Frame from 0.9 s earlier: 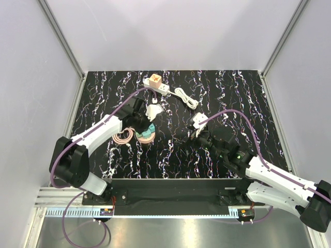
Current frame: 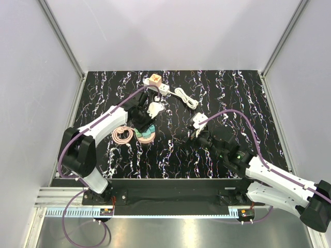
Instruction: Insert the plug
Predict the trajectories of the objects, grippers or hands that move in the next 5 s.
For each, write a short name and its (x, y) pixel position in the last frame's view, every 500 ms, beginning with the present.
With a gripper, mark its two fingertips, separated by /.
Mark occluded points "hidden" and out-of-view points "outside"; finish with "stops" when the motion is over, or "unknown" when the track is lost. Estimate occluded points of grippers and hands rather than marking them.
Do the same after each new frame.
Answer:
robot's left gripper: (141, 125)/(146, 131) (144, 127)/(146, 129) (146, 127)/(147, 128) (146, 129)/(146, 129) (146, 128)/(146, 128) (147, 132)/(147, 132) (147, 128)/(147, 128) (150, 124)/(150, 124) (149, 124)/(149, 124) (141, 122)/(141, 122) (140, 129)/(140, 129)

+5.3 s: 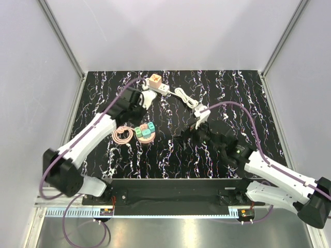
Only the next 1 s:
robot's left gripper: (140, 119)/(141, 120) (143, 109)/(156, 123) (144, 118)/(156, 132)
robot's right gripper: (174, 136)/(188, 125) (186, 127)/(203, 126) (192, 123)/(209, 122)

